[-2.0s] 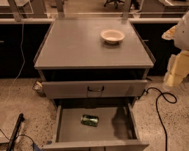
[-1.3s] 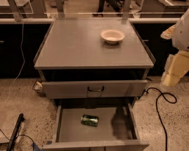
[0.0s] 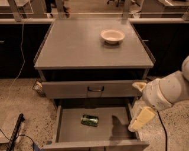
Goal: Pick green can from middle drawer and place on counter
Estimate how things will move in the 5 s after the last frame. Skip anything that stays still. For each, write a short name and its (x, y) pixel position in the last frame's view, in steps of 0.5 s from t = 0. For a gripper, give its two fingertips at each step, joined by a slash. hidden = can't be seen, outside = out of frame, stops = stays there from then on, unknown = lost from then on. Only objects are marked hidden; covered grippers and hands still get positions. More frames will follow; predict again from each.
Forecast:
robot gripper: (130, 130)/(133, 84) (124, 133)/(128, 90) (118, 137)/(124, 96) (110, 135)/(119, 98) (107, 134)/(119, 101) (104, 133)/(115, 101) (101, 130)/(112, 100) (100, 128)/(111, 100) (100, 128)/(110, 101) (99, 128)/(110, 101) (95, 130)/(106, 104)

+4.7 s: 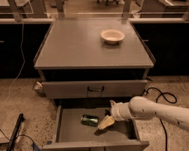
green can: (90, 120) (89, 120) (89, 121) (88, 121) (87, 122) (86, 123) (86, 123) (86, 123) (87, 119) (90, 113) (92, 104)
robot gripper: (99, 128)/(110, 101) (94, 131)/(104, 105) (88, 135)/(99, 109) (85, 135)/(94, 113) (85, 131)/(91, 116) (85, 128)/(90, 118) (85, 128)/(90, 118) (86, 128)/(90, 117) (87, 125)/(91, 114) (91, 119)/(93, 107) (94, 111)/(96, 97)

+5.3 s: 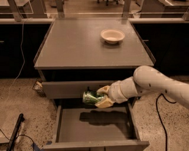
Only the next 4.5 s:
green can: (94, 98) (97, 87) (98, 81) (97, 74) (97, 64) (97, 54) (98, 50) (98, 51) (98, 52) (97, 53)
robot gripper: (96, 105)/(97, 91) (99, 93)/(100, 80) (100, 88)/(101, 74) (99, 81)/(100, 67) (99, 70)/(100, 57) (99, 59)/(99, 47) (99, 55)/(100, 44) (99, 56)/(100, 45) (99, 57)/(100, 46) (99, 58)/(100, 46)

